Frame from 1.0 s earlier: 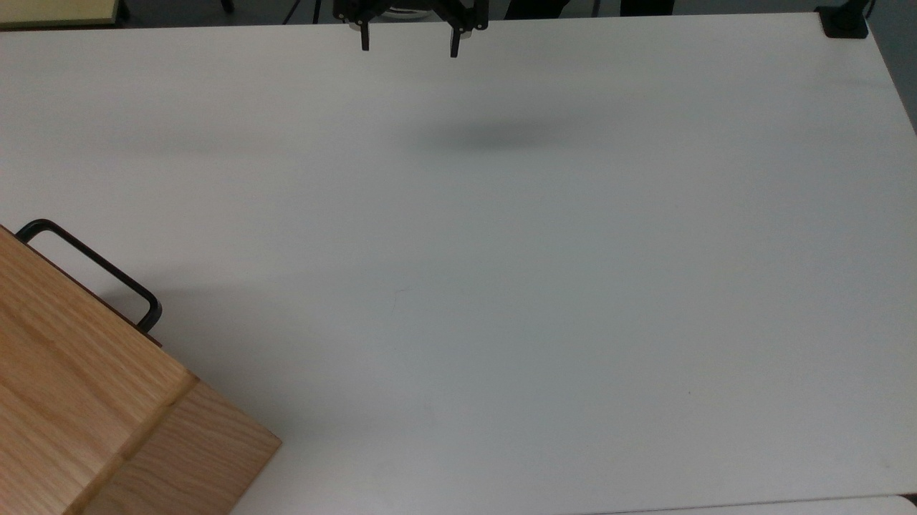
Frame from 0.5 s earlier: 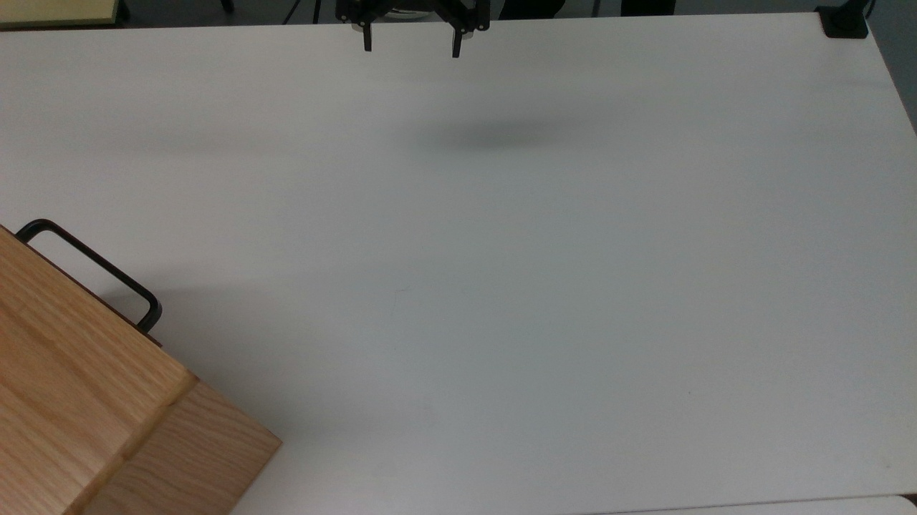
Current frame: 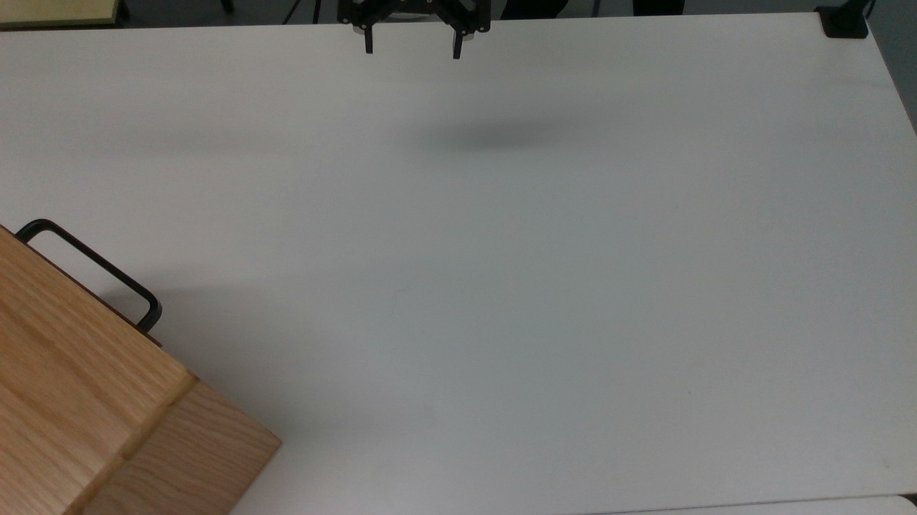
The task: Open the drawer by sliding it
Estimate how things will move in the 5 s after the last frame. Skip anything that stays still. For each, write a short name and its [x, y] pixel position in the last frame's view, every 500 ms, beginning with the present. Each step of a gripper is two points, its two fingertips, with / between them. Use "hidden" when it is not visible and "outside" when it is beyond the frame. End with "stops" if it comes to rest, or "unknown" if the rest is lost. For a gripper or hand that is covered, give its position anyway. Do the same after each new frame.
wooden drawer with black handle: [40, 346] [40, 346] [40, 346] [40, 346] [40, 346] [40, 346] [40, 346] [40, 346] [40, 346] [40, 346] [58, 330]
gripper: [375, 48]/[454, 53] [332, 77]/[413, 65] [246, 131]/[328, 118] [158, 182]/[242, 172] [77, 259]/[152, 246] [67, 272]/[132, 260] [67, 264]/[115, 256] [81, 267]/[107, 262] [86, 270]/[111, 265] [91, 270]/[106, 267] [106, 257]/[120, 254]

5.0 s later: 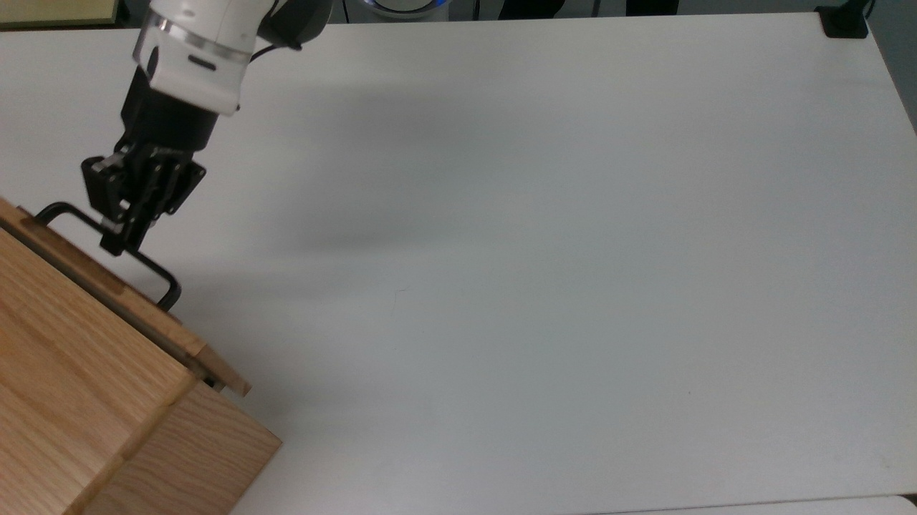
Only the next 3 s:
wooden drawer with black handle: [60, 329] [126, 266] [150, 245] stops
gripper: [111, 252]/[125, 249] [185, 186]/[195, 184] [206, 166]/[216, 164] [223, 154]/[265, 147] [304, 75]/[365, 56] [343, 13]/[416, 5] [321, 7]/[402, 9]

